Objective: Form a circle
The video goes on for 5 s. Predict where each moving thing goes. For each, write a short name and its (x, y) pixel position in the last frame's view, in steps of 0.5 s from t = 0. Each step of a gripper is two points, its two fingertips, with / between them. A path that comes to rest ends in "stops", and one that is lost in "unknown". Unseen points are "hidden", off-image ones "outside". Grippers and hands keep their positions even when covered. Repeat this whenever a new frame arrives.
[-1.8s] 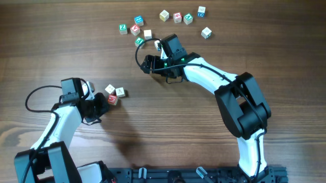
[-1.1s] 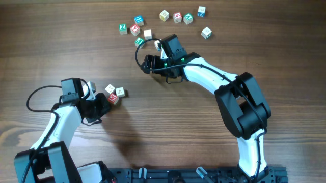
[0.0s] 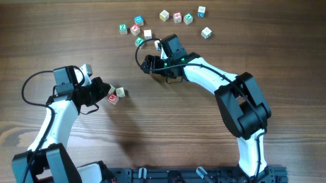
robot's left gripper: (110, 87)/(110, 87) (110, 90)/(110, 90) (114, 91)/(114, 91) stops

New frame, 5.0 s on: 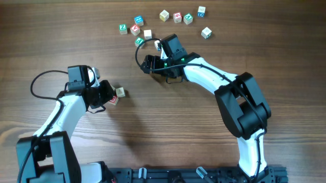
robot's left gripper: (113, 93)/(113, 93) (113, 93)/(113, 93) (113, 92)/(113, 92) (113, 91)/(113, 91) (109, 99)/(109, 99) (106, 109)/(107, 109) (112, 109)/(112, 109) stops

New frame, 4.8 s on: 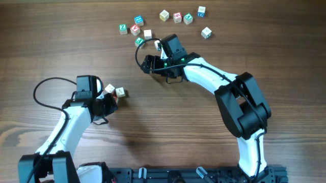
robot's left gripper: (113, 106)/(113, 106) (112, 107)/(112, 107) (112, 105)/(112, 105) (113, 106)/(113, 106) (114, 105)/(114, 105) (115, 107)/(115, 107) (101, 77)/(101, 77) (93, 75)/(93, 75) (92, 72)/(92, 71) (91, 72)/(91, 72) (80, 79)/(81, 79)
robot's right gripper: (143, 68)/(162, 72) (143, 68)/(162, 72) (143, 68)/(162, 72) (143, 68)/(162, 72) (143, 68)/(162, 72) (143, 68)/(162, 72) (143, 67)/(162, 71) (144, 64)/(163, 70) (155, 74)/(155, 74) (128, 87)/(129, 87) (124, 87)/(124, 87)

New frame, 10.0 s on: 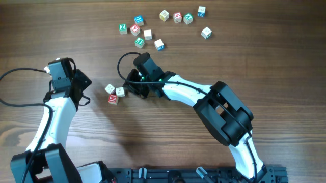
robot's left gripper: (78, 80)/(78, 80) (78, 80)/(78, 80) (78, 80)/(78, 80) (78, 80)/(78, 80) (80, 78)/(80, 78) (68, 89)/(90, 77) (81, 118)/(102, 104) stops
robot's right gripper: (124, 86)/(124, 86) (123, 87)/(124, 87) (123, 87)/(124, 87) (123, 87)/(123, 87) (168, 53)/(168, 53) (213, 52)/(244, 57) (212, 53)/(243, 58) (278, 62)/(315, 65) (247, 91)/(279, 84) (238, 93)/(263, 92) (238, 93)/(263, 92)

